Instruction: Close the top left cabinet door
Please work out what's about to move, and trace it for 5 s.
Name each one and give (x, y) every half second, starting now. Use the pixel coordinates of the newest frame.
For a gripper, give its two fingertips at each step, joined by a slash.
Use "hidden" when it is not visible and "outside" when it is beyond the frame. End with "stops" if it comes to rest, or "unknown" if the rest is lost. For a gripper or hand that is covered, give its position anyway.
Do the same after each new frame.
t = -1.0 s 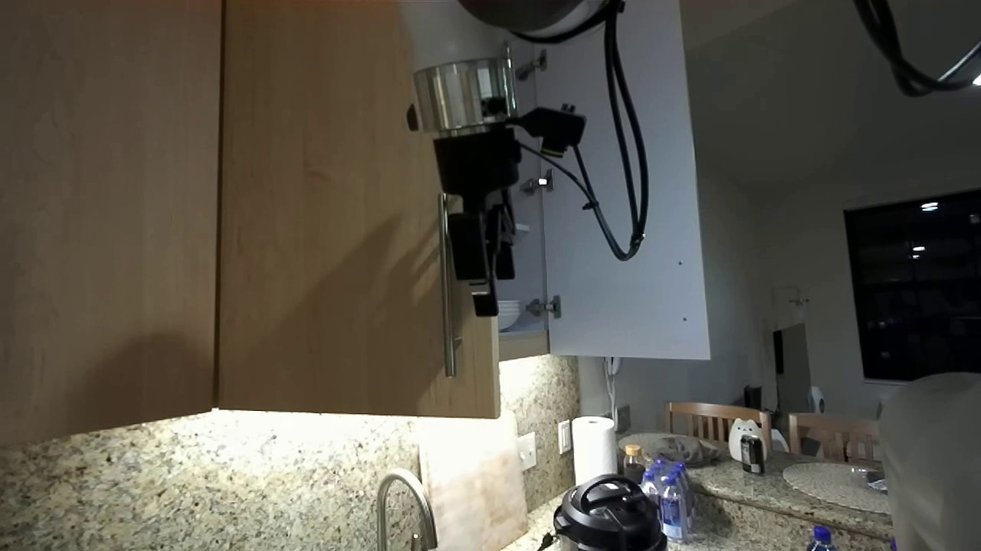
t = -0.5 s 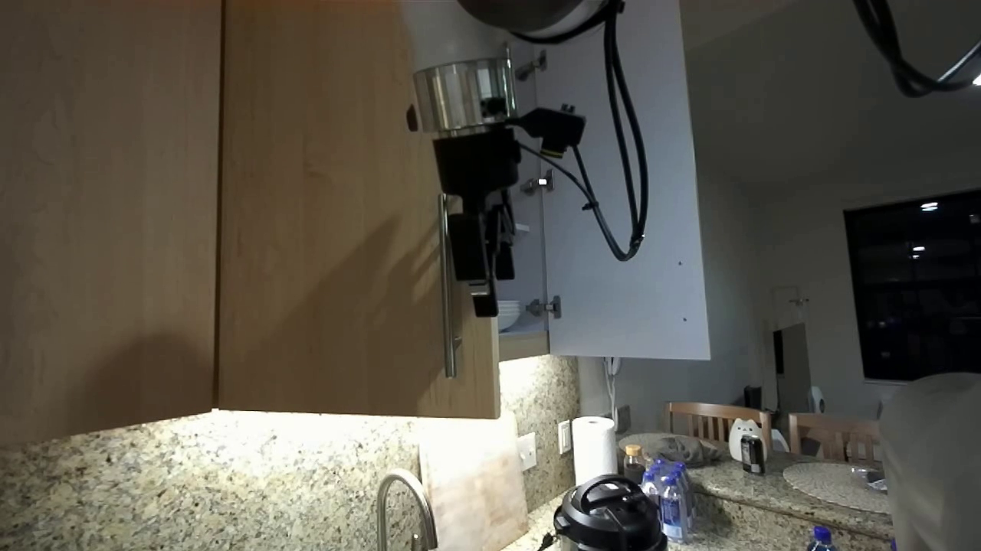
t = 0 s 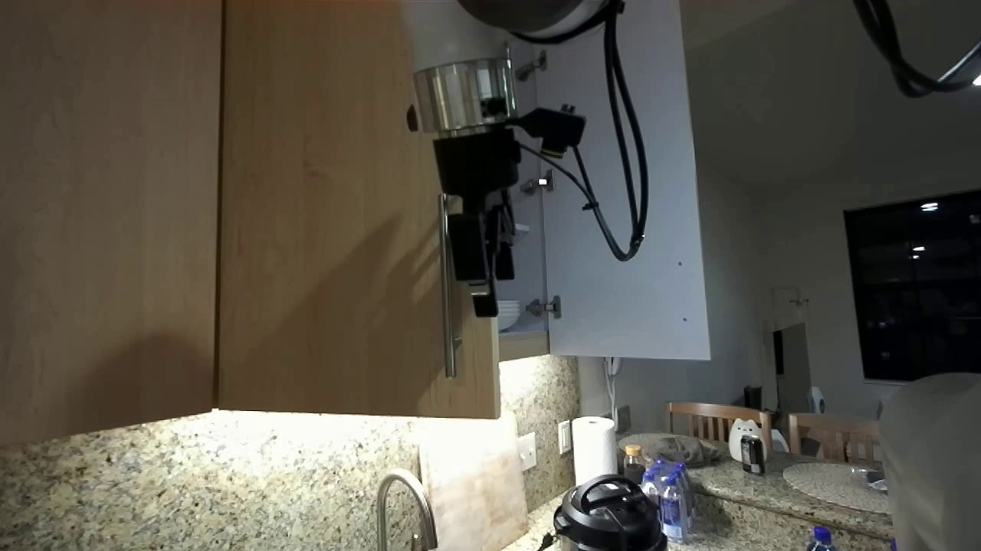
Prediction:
wooden cabinet door with metal handle: (359, 204) (361, 197) (356, 194) (354, 194) (353, 194) (351, 194) (349, 193) (347, 193) (341, 193) (334, 192) (330, 191)
gripper: (506, 279)/(488, 313) (511, 261)/(479, 272) (503, 257)/(465, 263) (496, 257)/(456, 263) (476, 258)/(433, 267) (459, 232)/(414, 241) (463, 221)/(416, 231) (463, 206)/(415, 215) (463, 203)/(415, 212) (454, 215)/(407, 222) (451, 228)/(404, 234)

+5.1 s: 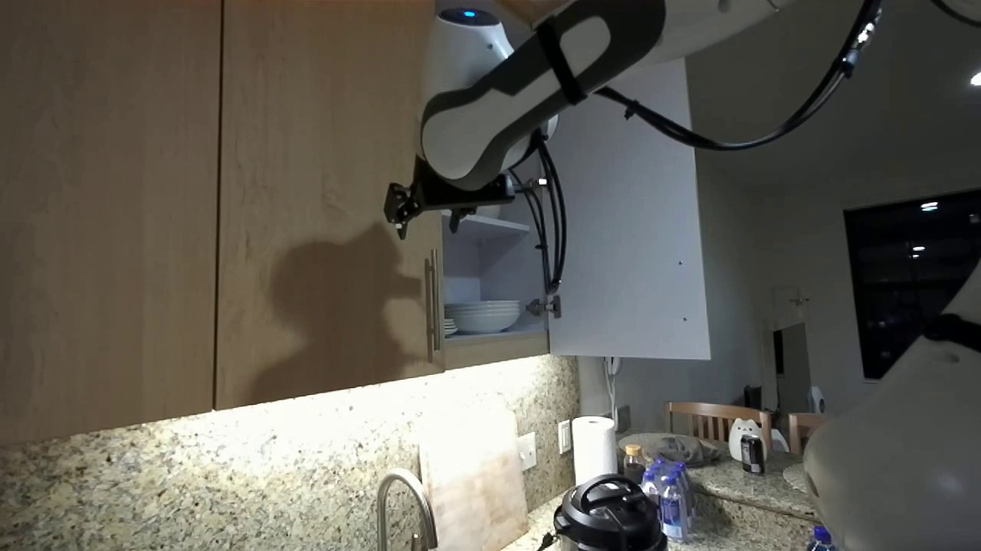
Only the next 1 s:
gripper: (451, 230)/(404, 236) (441, 250)/(391, 253) (469, 282)/(421, 285)

